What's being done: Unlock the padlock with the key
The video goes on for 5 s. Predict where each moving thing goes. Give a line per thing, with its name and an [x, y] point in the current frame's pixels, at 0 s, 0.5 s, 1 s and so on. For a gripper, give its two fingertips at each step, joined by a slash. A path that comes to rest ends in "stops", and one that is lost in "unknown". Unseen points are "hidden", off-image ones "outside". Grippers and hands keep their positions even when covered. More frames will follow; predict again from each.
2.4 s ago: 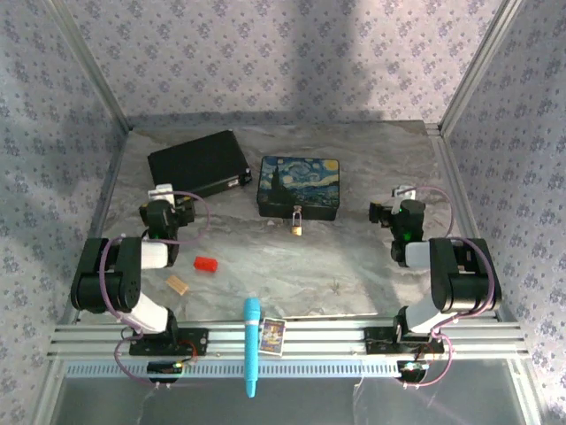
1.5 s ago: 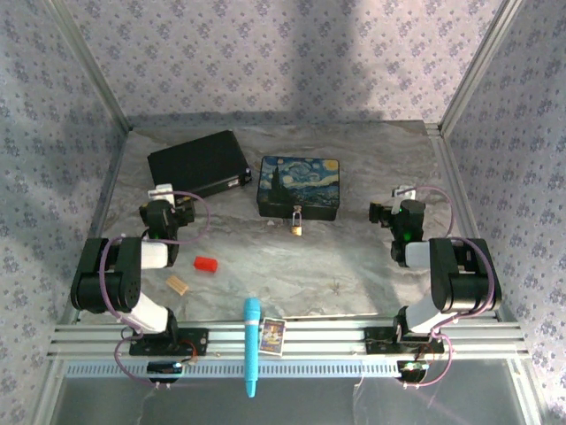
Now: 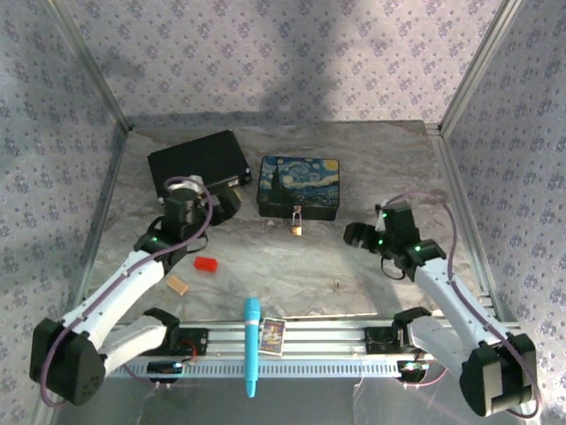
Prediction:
robot's left gripper: [209, 209]/[233, 196] [255, 236]/[282, 231] [256, 238]/[283, 231] [251, 240]/[278, 233] [273, 233]/[288, 232] [294, 235]/[305, 236] [289, 255]/[293, 255] [281, 254]/[288, 254] [282, 252]/[289, 252] [280, 251]/[288, 251] [265, 251]/[272, 250]
robot's right gripper: [349, 232]/[372, 239] [335, 284]/[350, 286] [335, 289]/[344, 290] [339, 292]/[341, 292] [322, 276]/[322, 276] [308, 269]/[308, 269] [307, 272]/[307, 272] [308, 273]/[318, 273] [310, 272]/[321, 270] [307, 272]/[318, 268] [303, 273]/[313, 269]

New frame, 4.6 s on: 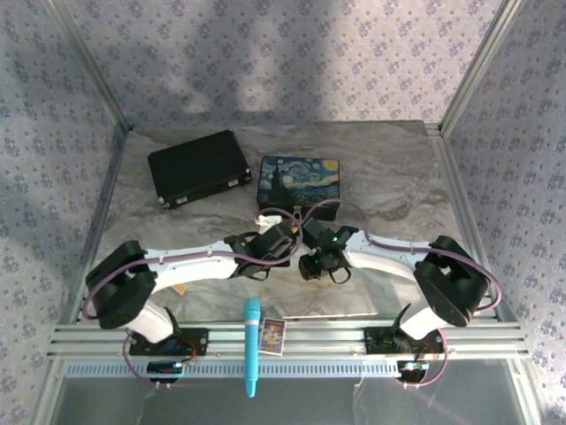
robot's left gripper: [277, 251]/[284, 251] [264, 251]/[272, 250] [264, 250]/[271, 249] [263, 247]/[270, 246] [262, 248]/[269, 247] [260, 250]/[267, 249] [258, 251]/[266, 250] [257, 252]/[264, 251] [257, 249]/[265, 248] [274, 253]/[286, 229] [287, 244]/[289, 220]
robot's right gripper: [306, 272]/[318, 268] [305, 274]/[314, 269] [313, 272]/[313, 272] [318, 271]/[327, 268] [324, 297]/[337, 292] [323, 304]/[336, 300] [326, 300]/[331, 299] [326, 291]/[326, 291] [319, 271]/[320, 271] [299, 240]/[300, 240] [286, 244]/[286, 244]

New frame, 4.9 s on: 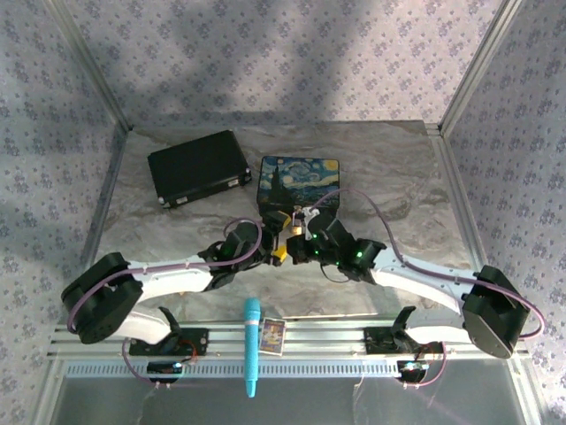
robot's left gripper: [287, 245]/[289, 220] [289, 238]/[289, 226] [287, 235]/[287, 234] [287, 245]/[289, 218] [294, 236]/[293, 220] [293, 232]/[293, 226] [292, 231]/[292, 231] [282, 205]/[282, 204] [279, 193]/[279, 193] stops
robot's right gripper: [288, 244]/[288, 244] [286, 244]/[287, 244] [292, 245]/[292, 244] [293, 240]/[293, 240] [282, 237]/[282, 237] [289, 237]/[289, 237] [295, 240]/[295, 240] [292, 218]/[303, 219] [278, 206]/[281, 204] [276, 207]/[276, 205] [275, 206]/[276, 205]

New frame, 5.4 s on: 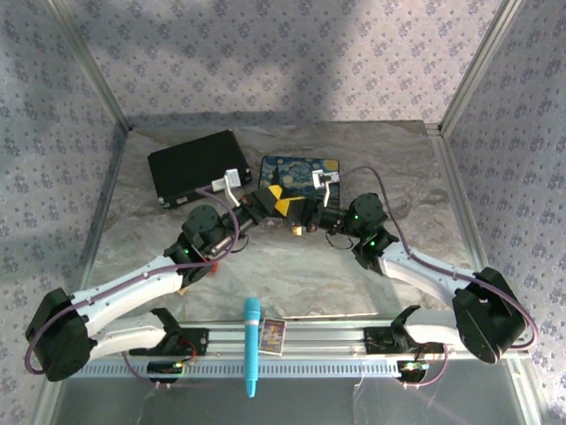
small silver key: hidden [282, 208] [284, 220] [290, 215] hidden hidden hidden [284, 220] [288, 211] stops
robot's left gripper: [280, 189]/[280, 189] [273, 197]/[281, 192] [275, 200]/[281, 195] [278, 218]/[284, 210] [280, 221]/[286, 213] [287, 223]/[289, 220] [285, 224]/[285, 223] [283, 208]/[283, 208] [288, 197]/[289, 197] [290, 191]/[291, 191] [292, 191]/[292, 190]
robot's right gripper: [277, 204]/[277, 204] [284, 214]/[285, 214] [289, 225]/[289, 225] [298, 219]/[299, 218] [290, 230]/[290, 229] [287, 232]/[287, 231] [281, 240]/[294, 226] [303, 207]/[321, 203] [292, 210]/[295, 209] [288, 212]/[289, 212] [286, 213]/[287, 212]

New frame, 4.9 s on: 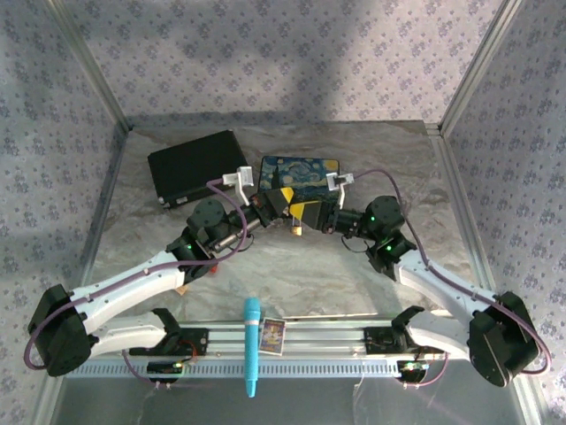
small silver key: [287, 210] hidden hidden [292, 207] [306, 215] [319, 222] [321, 225] [323, 227] [325, 229] [318, 240] [314, 237]
robot's left gripper: [291, 191]/[291, 191] [292, 192]/[292, 192] [291, 191]/[291, 191] [255, 191]/[267, 183] [255, 199]/[281, 190] [273, 209]/[293, 208] [287, 219]/[304, 220] [292, 224]/[304, 224] [296, 227]/[301, 227] [300, 226]/[303, 225] [302, 225]/[305, 223]
robot's right gripper: [291, 209]/[292, 208] [285, 212]/[286, 211] [285, 211]/[285, 211] [293, 214]/[294, 214] [308, 220]/[309, 220] [324, 226]/[325, 226] [329, 232]/[329, 233] [331, 231]/[331, 231] [329, 233]/[330, 234] [318, 246]/[318, 246] [317, 239]/[317, 239]

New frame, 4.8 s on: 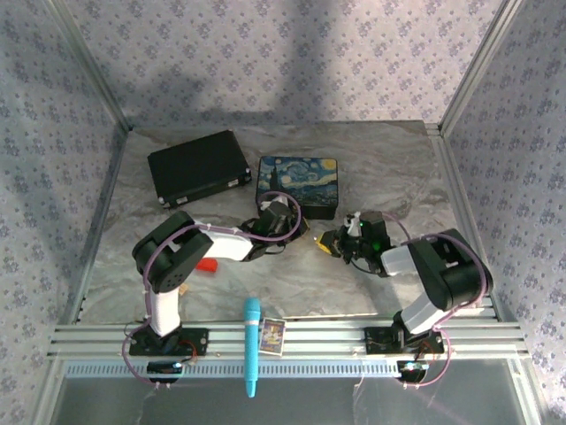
robot's right gripper: [317, 241]/[317, 241] [317, 237]/[317, 238] [319, 237]/[319, 237] [314, 236]/[315, 237] [316, 235]/[316, 235] [315, 236]/[315, 236] [319, 238]/[319, 239] [319, 236]/[319, 236] [316, 236]/[316, 236] [316, 233]/[316, 233] [317, 229]/[317, 229]

